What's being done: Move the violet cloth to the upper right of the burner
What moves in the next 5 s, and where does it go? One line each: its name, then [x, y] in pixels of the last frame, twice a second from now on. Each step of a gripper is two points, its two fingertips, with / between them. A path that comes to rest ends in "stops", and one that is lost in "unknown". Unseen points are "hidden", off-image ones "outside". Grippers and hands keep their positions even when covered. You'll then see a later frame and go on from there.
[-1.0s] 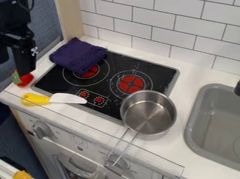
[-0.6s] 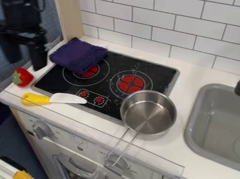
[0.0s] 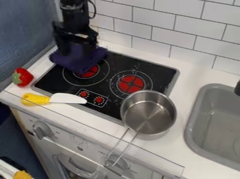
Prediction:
violet cloth: [78, 55] [78, 55] [78, 55] [78, 56] [82, 60] [95, 65] [109, 70] [120, 71] [129, 70] [132, 70] [133, 70]
black robot gripper: [65, 54]/[87, 57] [69, 49]/[90, 56] [68, 49]/[90, 57] [69, 52]/[89, 58] [74, 55]/[94, 61] [86, 59]/[107, 66] [99, 64]/[120, 72] [110, 69]/[134, 74] [119, 68]/[144, 72] [121, 65]/[147, 70] [125, 57]/[150, 61]

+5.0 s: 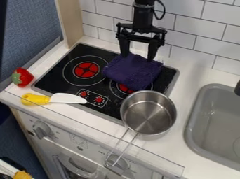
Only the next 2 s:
black robot gripper: [125, 57]/[150, 61] [105, 52]/[132, 57] [69, 58]/[94, 67] [48, 48]/[70, 58] [40, 39]/[58, 50]

